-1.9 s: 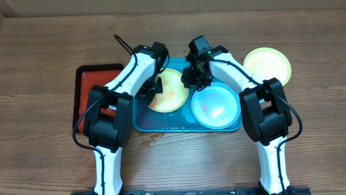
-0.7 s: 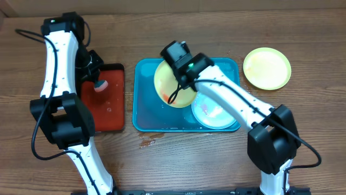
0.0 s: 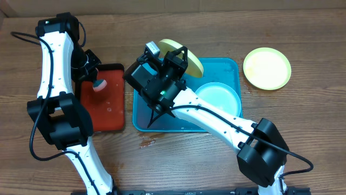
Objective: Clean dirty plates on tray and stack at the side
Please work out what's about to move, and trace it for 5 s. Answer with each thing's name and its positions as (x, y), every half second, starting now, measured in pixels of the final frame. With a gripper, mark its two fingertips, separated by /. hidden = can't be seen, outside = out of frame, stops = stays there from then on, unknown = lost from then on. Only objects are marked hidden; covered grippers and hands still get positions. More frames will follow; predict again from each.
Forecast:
yellow plate: (181, 58) (198, 51) (235, 46) (265, 54) (268, 63) (267, 68) stops
light blue plate: (216, 106) (216, 106) (216, 106) (216, 106) (216, 106) (216, 106) (216, 106) (216, 106) (215, 106) (210, 106) (197, 96)
pink and green sponge: (98, 82) (98, 82) (98, 82) (98, 81) (98, 81) (99, 81) (99, 81) (100, 81) (100, 81) (101, 81) (115, 77)
robot's left gripper: (95, 80)/(95, 80) (95, 80)/(95, 80) (95, 80)/(95, 80) (95, 79)/(95, 79) (95, 79)/(95, 79) (95, 79)/(95, 79) (96, 79)/(96, 78) (96, 79)/(96, 78) (96, 79)/(96, 78) (97, 78)/(97, 78) (113, 74)/(113, 74)
robot's right gripper: (188, 51)/(188, 51) (194, 57)/(194, 56) (262, 43)/(262, 43) (303, 66)/(303, 66) (284, 71)/(291, 76) (252, 64)/(263, 67) (223, 91)/(237, 85) (226, 94)/(238, 88) (228, 100)/(236, 96) (231, 102)/(235, 101) (219, 94)/(221, 94)

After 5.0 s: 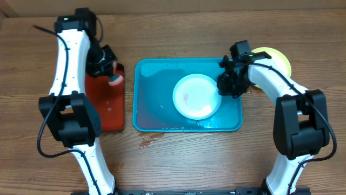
light blue plate: (197, 96) (194, 97) (191, 93) (188, 90) (186, 91) (183, 91) stops
pink and green sponge: (115, 77) (142, 78) (162, 83) (178, 88) (178, 90) (177, 92) (178, 93) (179, 91) (180, 89) (182, 85) (184, 80)
robot's left gripper: (113, 74)/(113, 74) (141, 74)/(141, 74) (165, 74)/(165, 74) (180, 81)/(181, 81) (186, 81)/(186, 81) (182, 90)/(183, 90) (161, 91)/(162, 91) (183, 81)/(183, 81) (183, 82)/(183, 82) (165, 84)/(165, 84) (187, 76)/(187, 76)
robot's right gripper: (219, 94)/(221, 94) (212, 98)/(220, 98) (214, 97)/(215, 97) (210, 92)/(210, 92) (207, 92)/(208, 92) stops

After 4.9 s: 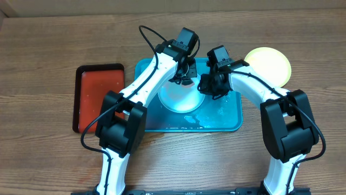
light blue plate: (181, 90) (181, 90) (181, 90) (181, 90) (181, 89) (182, 88) (179, 79) (178, 71) (179, 65) (180, 67) (204, 60)
pink and green sponge: (185, 81) (176, 79) (167, 77) (147, 77) (100, 85) (107, 98) (105, 95) stops
robot's left gripper: (186, 75)/(186, 75) (185, 81)/(185, 81) (161, 82)/(161, 82) (143, 67)/(143, 67) (97, 84)/(97, 83) (100, 96)/(105, 94) (92, 77)/(104, 69) (87, 78)/(108, 63) stops
robot's right gripper: (206, 91)/(206, 91) (206, 91)/(206, 91) (205, 91)/(205, 91) (205, 92)/(205, 92) (206, 90)/(206, 90) (207, 90)/(207, 90) (203, 73)/(203, 73) (191, 59)/(191, 59) (183, 53)/(183, 53) (177, 68)/(177, 68) (207, 55)/(207, 55)

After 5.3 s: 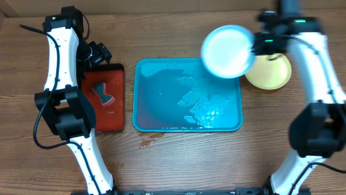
light blue plate: (228, 51) (244, 58) (260, 65) (267, 68) stops
robot's right gripper: (258, 50)/(258, 50) (290, 68)/(290, 68) (290, 74)/(293, 77) (280, 69)/(298, 85) (256, 87)/(280, 94) (245, 101)/(270, 104) (241, 103)/(266, 105) (234, 112)/(258, 103) (243, 112)/(270, 105) (253, 107)/(280, 106) (253, 109)/(279, 109)

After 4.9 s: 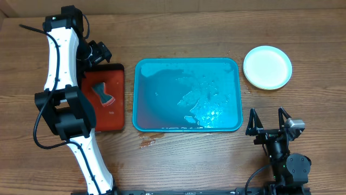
robot's left gripper: (87, 76)/(108, 62) (87, 76)/(108, 62) (87, 76)/(108, 62) (88, 79)/(110, 65) (106, 49)/(132, 44) (103, 84)/(131, 84) (96, 107)/(127, 109) (95, 111)/(126, 112) (99, 114)/(129, 115) stops

